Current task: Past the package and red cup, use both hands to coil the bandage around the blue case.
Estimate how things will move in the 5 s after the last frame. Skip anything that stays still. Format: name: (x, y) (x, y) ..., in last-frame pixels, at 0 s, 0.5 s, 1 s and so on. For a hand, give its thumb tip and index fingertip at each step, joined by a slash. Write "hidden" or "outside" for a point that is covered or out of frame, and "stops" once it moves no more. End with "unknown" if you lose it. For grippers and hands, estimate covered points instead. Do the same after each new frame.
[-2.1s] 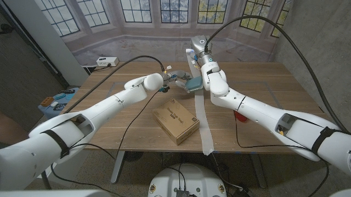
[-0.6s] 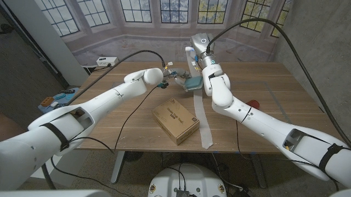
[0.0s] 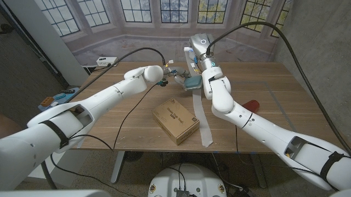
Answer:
white bandage: (197, 97) (197, 95) (197, 94) (198, 93) (199, 91) (200, 90) (199, 86) stops
left hand: (185, 86)/(190, 77) (185, 87)/(190, 77) (185, 87)/(190, 77) (185, 87)/(190, 77) (187, 87)/(192, 77) (188, 87)/(193, 77) (190, 87)/(194, 77) (190, 87)/(195, 77) (190, 87)/(195, 76) (191, 85)/(196, 75) (192, 84)/(196, 73)
right hand: (185, 49)/(190, 47) (185, 49)/(190, 47) (185, 49)/(190, 47) (184, 50)/(189, 48) (181, 49)/(186, 47) (178, 49)/(183, 47) (174, 49)/(179, 47) (172, 51)/(177, 48) (172, 54)/(177, 51) (172, 57)/(177, 54) (172, 62)/(177, 58)

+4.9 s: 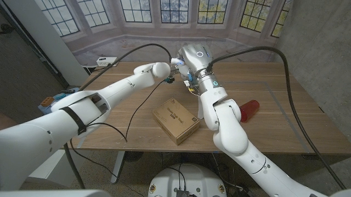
blue case: hidden hidden hidden hidden (206, 68) (207, 67) (209, 65) (211, 64) (211, 62) (209, 62) (207, 61)
white bandage: (199, 84) (199, 83) (200, 83) hidden (200, 74) stops
left hand: (191, 84)/(196, 74) (192, 81)/(197, 70) (193, 76)/(199, 66) (194, 72)/(201, 63) (196, 69)/(203, 62) (197, 67)/(204, 61) (199, 66)/(206, 59) (201, 64)/(208, 58) (201, 63)/(208, 56) (199, 63)/(207, 55) (196, 62)/(204, 55)
right hand: (172, 61)/(177, 57) (172, 65)/(177, 62) (172, 71)/(177, 67) (172, 78)/(177, 74) (172, 84)/(177, 80) (172, 88)/(177, 85) (173, 92)/(178, 88) (175, 95)/(180, 92) (178, 97)/(183, 94) (179, 98)/(184, 95) (182, 98)/(187, 95)

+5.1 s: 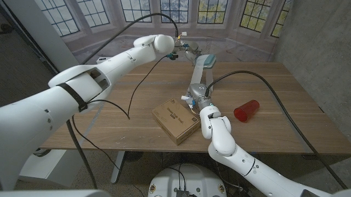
blue case: (206, 61) (207, 60) (208, 60) (209, 61) (210, 62) (209, 64) (208, 64) (206, 64) (206, 66) (204, 69) (202, 74)
left hand: (196, 62)/(203, 55) (196, 61)/(203, 54) (197, 62)/(205, 54) (198, 62)/(206, 54) (198, 64)/(206, 55) (197, 66)/(205, 56) (196, 67)/(203, 57) (194, 68)/(202, 57) (194, 70)/(201, 58) (192, 72)/(200, 62) (189, 76)/(198, 66)
right hand: (182, 98)/(187, 95) (184, 98)/(189, 94) (187, 96)/(192, 93) (191, 94)/(196, 91) (194, 94)/(199, 91) (197, 95)/(202, 91) (202, 94)/(206, 91) (206, 93)/(210, 90) (209, 92)/(213, 89) (210, 90)/(214, 86) (210, 87)/(214, 83)

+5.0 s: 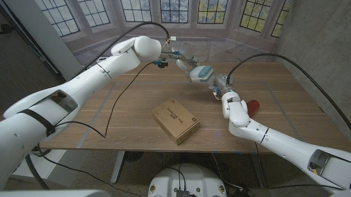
blue case: (202, 74) (201, 76) (200, 78) (199, 80) (198, 82) (199, 83) stops
left hand: (189, 76)/(198, 67) (188, 79)/(198, 69) (187, 81)/(197, 71) (187, 83)/(197, 74) (186, 85)/(196, 75) (186, 86)/(197, 76) (187, 88)/(197, 77) stops
right hand: (210, 87)/(214, 83) (210, 83)/(214, 80) (210, 80)/(214, 76) (210, 77)/(214, 73) (210, 73)/(213, 70) (210, 70)/(213, 66) (207, 66)/(211, 62) (205, 62)/(209, 58) (203, 59)/(208, 55) (201, 57)/(206, 54) (199, 57)/(204, 54)

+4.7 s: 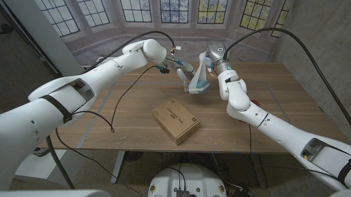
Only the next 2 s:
robot's right hand: (207, 58) (205, 58) (204, 60) (202, 61) (201, 62)

